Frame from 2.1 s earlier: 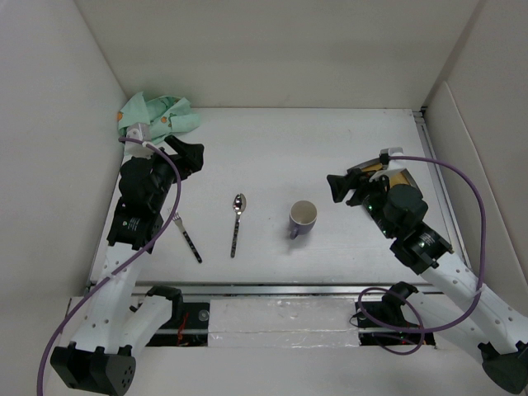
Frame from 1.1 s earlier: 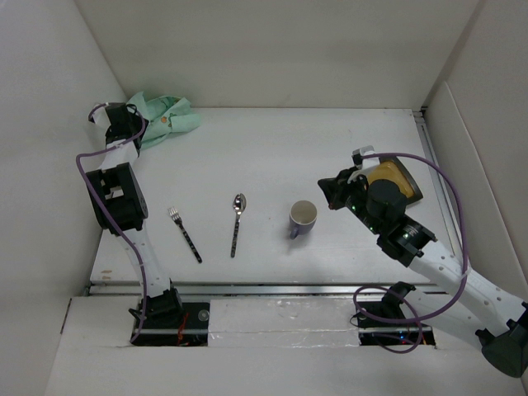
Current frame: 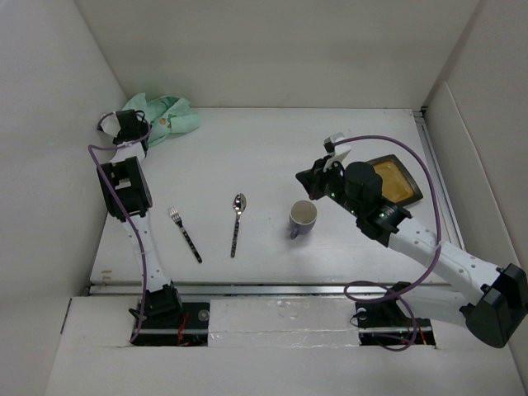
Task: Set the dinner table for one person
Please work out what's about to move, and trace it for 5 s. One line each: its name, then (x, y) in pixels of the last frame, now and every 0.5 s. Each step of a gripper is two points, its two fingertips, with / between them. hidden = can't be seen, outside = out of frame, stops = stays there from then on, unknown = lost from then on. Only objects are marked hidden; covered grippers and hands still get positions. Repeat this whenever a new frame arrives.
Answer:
green cartoon-print placemat: (160, 118) (160, 118) (162, 118) (205, 118) (256, 134) (280, 148) (280, 148) (280, 148) (278, 148) (270, 151) (259, 154)
robot's left gripper: (139, 140)/(143, 128) (137, 124)/(141, 112) (143, 123)/(144, 121) (187, 97)/(188, 95) (298, 129)/(308, 128) (242, 143)/(251, 138) (197, 189)/(203, 180) (201, 177)/(204, 173) (194, 166)/(196, 164) (190, 161)/(191, 159) (169, 157)/(170, 155)
robot's right gripper: (296, 174)/(296, 174) (286, 177)/(286, 177) (287, 175)/(287, 175) (293, 167)/(293, 167) (332, 149)/(332, 149) (331, 160)/(331, 160) (334, 172)/(334, 173) (340, 168)/(343, 168) (338, 174)/(348, 179) (334, 179)/(341, 185) (331, 178)/(337, 185)

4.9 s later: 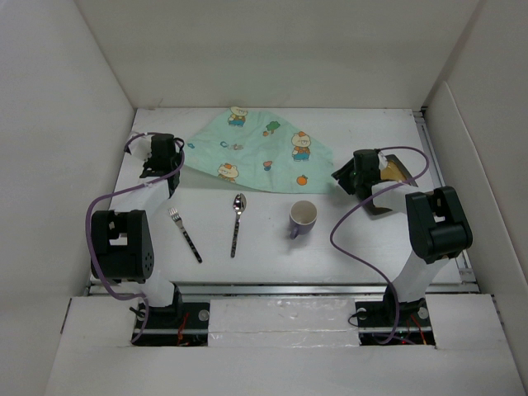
green cartoon-print placemat: (260, 153) (252, 155) (253, 156) (256, 152) (258, 145) (258, 150) (264, 87) (265, 136) (266, 154) (267, 157) (268, 162)
robot's left gripper: (172, 157)/(173, 155) (172, 155)/(173, 153) (173, 152)/(174, 150) (173, 145)/(174, 142) (119, 69)/(120, 67) (152, 82)/(154, 80) (152, 73)/(153, 71) (181, 171)/(182, 169) (182, 182)/(183, 180) (181, 190)/(182, 188) (179, 181)/(182, 176)
robot's right gripper: (333, 174)/(339, 181) (321, 184)/(326, 189) (317, 192)/(321, 196) (328, 180)/(328, 180) (392, 74)/(392, 74) (363, 84)/(363, 84) (372, 59)/(372, 59) (347, 166)/(347, 166) (348, 178)/(348, 178) (351, 187)/(352, 188) (357, 174)/(359, 175)

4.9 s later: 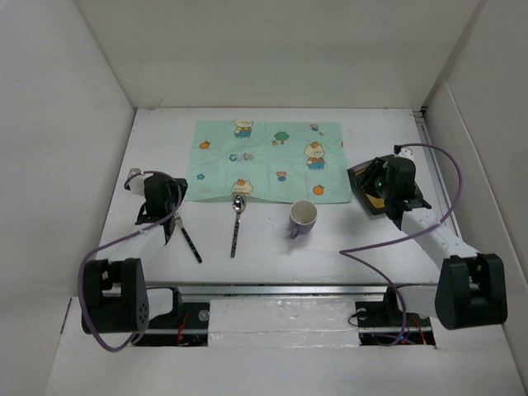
square black and amber plate: (384, 184) (384, 184) (384, 184) (384, 183) (385, 170) (389, 136) (292, 144) (266, 148) (261, 146) (261, 152) (261, 157)
robot's left gripper: (179, 186)/(182, 179) (208, 166)/(211, 164) (214, 180)/(224, 182) (210, 186)/(221, 188) (206, 185)/(217, 187) stops
robot's right gripper: (355, 177)/(363, 181) (362, 188)/(362, 188) (400, 200)/(406, 213) (395, 200)/(397, 207) (403, 190)/(403, 190) (408, 147)/(408, 147) (312, 139)/(312, 139) (289, 147)/(289, 147) (284, 143)/(284, 143) (284, 153)/(284, 153) (284, 153)/(286, 157)

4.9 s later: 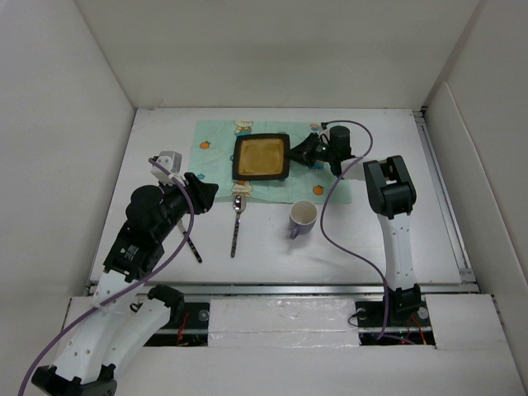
dark-handled spoon: (237, 224) (237, 224) (237, 224) (237, 224) (237, 223) (253, 216) (294, 135) (302, 141) (308, 151) (305, 149) (304, 155)
robot's left gripper: (206, 184)/(217, 184) (214, 191)/(225, 191) (224, 216)/(236, 217) (230, 229)/(243, 230) (236, 226)/(239, 226) (251, 217)/(255, 218) (294, 134)/(298, 134) (309, 150)/(313, 149) (307, 153)/(311, 152) (305, 150)/(308, 149) (301, 157)/(309, 156)
robot's right gripper: (284, 154)/(285, 156) (290, 149)/(297, 156) (325, 140)/(325, 140) (333, 149)/(339, 150) (338, 148)/(343, 149) (344, 145)/(350, 146) (359, 145)/(359, 145) (365, 157)/(368, 157) (358, 166)/(361, 167) stops

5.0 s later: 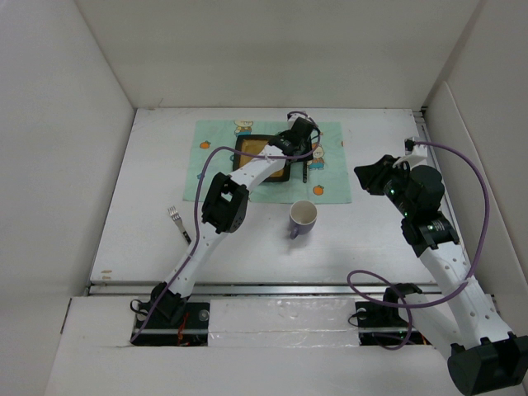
dark-handled fork: (185, 234) (185, 234) (185, 234) (185, 234) (193, 209) (209, 147) (218, 147) (219, 155) stops
robot's left gripper: (301, 157)/(309, 156) (292, 140)/(297, 140) (180, 199)/(187, 195) (185, 238)/(196, 231) (190, 235)/(193, 232) (206, 146)/(210, 144) (217, 151)/(221, 151) (217, 153)/(220, 154) (218, 153)/(221, 154) (214, 152)/(223, 153) (213, 134)/(219, 134)
robot's right gripper: (354, 168)/(358, 168) (353, 172)/(353, 172) (349, 175)/(350, 175) (349, 175)/(351, 175) (353, 174)/(355, 174) (348, 175)/(350, 175) (344, 177)/(346, 177) (342, 177)/(344, 177) (339, 178)/(341, 178) (337, 179)/(339, 179) (313, 198)/(326, 196)

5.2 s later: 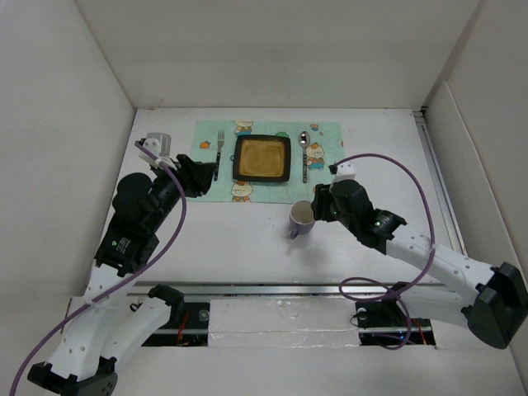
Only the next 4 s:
purple mug: (303, 218) (307, 199) (323, 136) (328, 117) (330, 123) (327, 126) stops
robot's left gripper: (204, 162)/(217, 163) (214, 190)/(226, 191) (209, 189)/(227, 193) (207, 189)/(225, 193) (209, 189)/(227, 193) (209, 189)/(227, 193) (204, 187)/(224, 190) (190, 185)/(213, 186) (180, 185)/(203, 184)
robot's right gripper: (312, 204)/(326, 202) (314, 207)/(314, 207) (341, 116)/(341, 116) (344, 113)/(344, 113) (343, 121)/(343, 121) (340, 121)/(342, 121) (336, 103)/(358, 110) (362, 135)/(387, 133) (370, 182)/(394, 185)

